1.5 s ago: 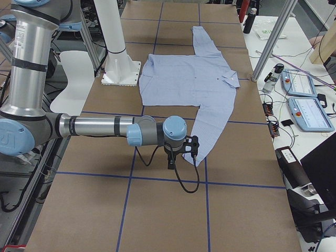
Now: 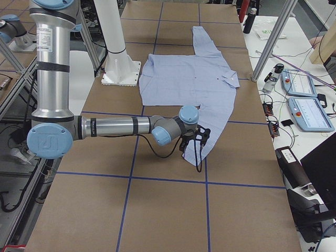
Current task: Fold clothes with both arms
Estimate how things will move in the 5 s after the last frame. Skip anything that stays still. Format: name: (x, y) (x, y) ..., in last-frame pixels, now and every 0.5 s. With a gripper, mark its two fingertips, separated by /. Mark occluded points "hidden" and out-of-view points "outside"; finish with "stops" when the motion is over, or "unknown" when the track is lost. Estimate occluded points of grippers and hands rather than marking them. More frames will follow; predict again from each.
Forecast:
light blue long-sleeved shirt: (193, 88) (193, 88) (193, 88) (193, 88) (193, 88) (193, 87) (193, 87) (192, 84) (191, 81) (190, 78) (189, 77)
robot's right gripper: (190, 136)/(184, 149) (189, 140)/(182, 152) (190, 144)/(183, 155) (190, 148)/(183, 158) (189, 149)/(183, 158) (187, 152)/(184, 156) (188, 144)/(188, 145) (199, 110)/(199, 110) (205, 81)/(204, 82) (206, 67)/(206, 67) (205, 61)/(205, 61)

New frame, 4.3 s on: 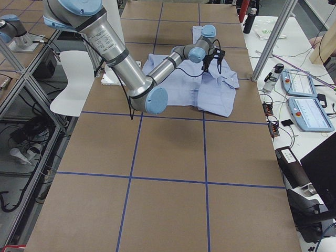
robot's left gripper: outside outside outside outside outside outside/(195, 2) (202, 11)/(201, 15) (200, 20)/(200, 24) (200, 24)/(200, 27) stops
robot's right gripper: (206, 71)/(206, 72) (205, 62)/(205, 62) (204, 60)/(204, 60) (203, 59)/(203, 59) (204, 56)/(203, 61) (206, 49)/(201, 59) (203, 57)/(199, 67) (203, 60)/(198, 70) stops

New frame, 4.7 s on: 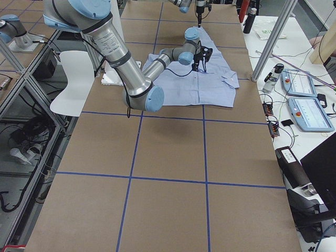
robot's left gripper: (199, 26)/(199, 28) (199, 26)/(199, 29) (198, 27)/(198, 29) (198, 28)/(198, 28) (200, 28)/(200, 28) (206, 28)/(206, 28) (210, 33)/(210, 33) (216, 39)/(216, 39) (219, 44)/(219, 44) (215, 53)/(215, 53) (210, 62)/(211, 62)
robot's right gripper: (202, 61)/(198, 71) (202, 61)/(197, 72) (201, 62)/(197, 72) (202, 62)/(198, 72) (205, 64)/(200, 75) (209, 75)/(205, 87) (212, 78)/(208, 91) (213, 78)/(209, 91) (213, 80)/(209, 93) (213, 82)/(209, 95) (211, 93)/(207, 106)

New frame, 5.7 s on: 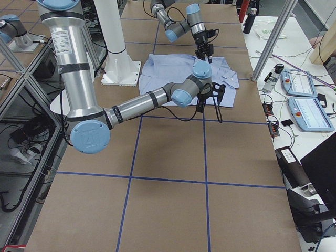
robot's left gripper: (206, 65)/(210, 64) (197, 53)/(201, 52) (196, 46)/(199, 45) stops
robot's right gripper: (206, 97)/(202, 110) (193, 85)/(186, 96) (167, 85)/(159, 94) (152, 94)/(144, 102) (150, 99)/(141, 107) stops

